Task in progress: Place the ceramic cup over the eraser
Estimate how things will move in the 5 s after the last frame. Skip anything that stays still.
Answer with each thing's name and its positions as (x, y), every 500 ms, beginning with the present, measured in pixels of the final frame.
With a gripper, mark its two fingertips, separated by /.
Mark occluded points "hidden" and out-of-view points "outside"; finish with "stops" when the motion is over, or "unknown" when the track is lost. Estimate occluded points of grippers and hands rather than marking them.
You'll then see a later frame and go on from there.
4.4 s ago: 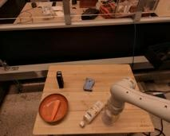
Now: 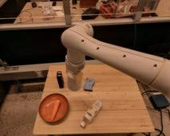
white ceramic cup: (75, 82) (70, 78) (66, 74) (63, 71) (61, 70) (59, 70) (58, 71) (56, 73) (56, 73) (57, 70) (58, 70)
robot's right gripper: (73, 80)/(72, 79) (68, 76)/(67, 75) (63, 73)/(62, 72) (61, 70)/(60, 69) (59, 69)/(58, 68) (57, 69)/(56, 68) (56, 70)/(55, 69) (54, 72)/(53, 71) (54, 72)/(53, 72) (55, 69)/(54, 69) (56, 70)/(54, 69)

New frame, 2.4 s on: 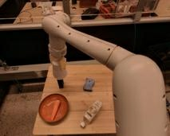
white ceramic cup: (60, 70) (58, 71) (57, 72) (56, 73) (57, 71) (58, 70) (58, 71) (59, 75) (70, 80) (81, 81) (81, 81)
black eraser: (60, 80) (60, 80) (60, 80) (60, 80) (60, 80) (60, 80) (60, 80) (60, 80) (66, 82) (72, 83) (72, 83)
robot's right gripper: (58, 69)/(57, 68) (56, 70)/(55, 69) (54, 72)/(54, 71) (54, 73)/(53, 72) (55, 70)/(54, 69) (56, 70)/(55, 69) (59, 73)/(50, 67) (62, 74)/(47, 65) (64, 74)/(48, 65) stops

